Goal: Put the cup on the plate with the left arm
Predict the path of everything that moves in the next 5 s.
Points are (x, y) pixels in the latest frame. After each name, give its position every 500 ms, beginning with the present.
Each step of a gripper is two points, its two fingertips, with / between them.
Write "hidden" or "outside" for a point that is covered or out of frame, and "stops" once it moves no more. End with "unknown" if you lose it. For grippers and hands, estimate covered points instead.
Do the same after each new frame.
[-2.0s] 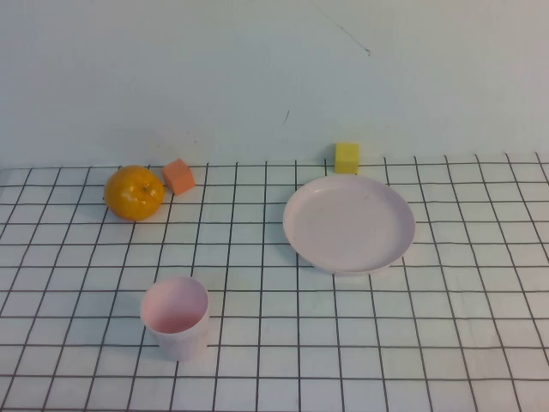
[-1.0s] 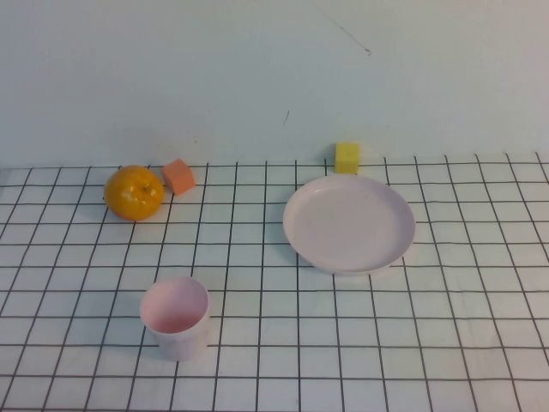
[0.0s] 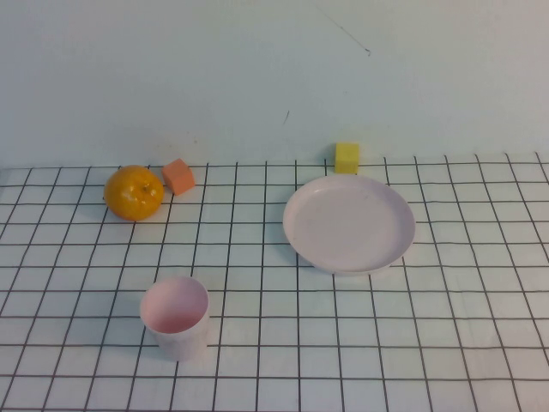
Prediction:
pink cup: (176, 318) (176, 318) (176, 318) (176, 318) (176, 318) (176, 318) (173, 315) (244, 214) (328, 195) (344, 206) (351, 211)
robot's left gripper: outside outside outside outside (85, 315)/(93, 314) (119, 276)/(160, 269) (154, 300)/(164, 300) (220, 211)/(221, 211) (311, 183)/(312, 183) (318, 170)/(349, 181) outside

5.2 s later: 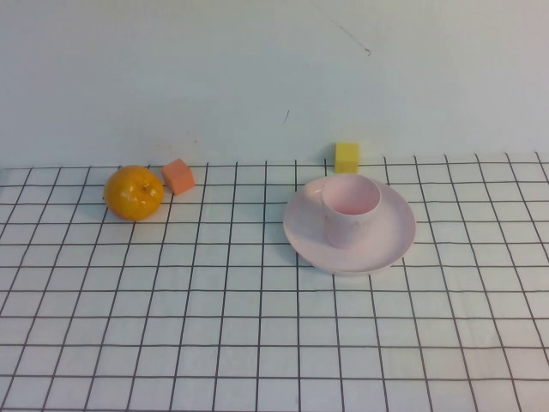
robot's left gripper: outside outside (28, 109)/(28, 109) (100, 260)/(100, 260) outside outside outside outside outside stops

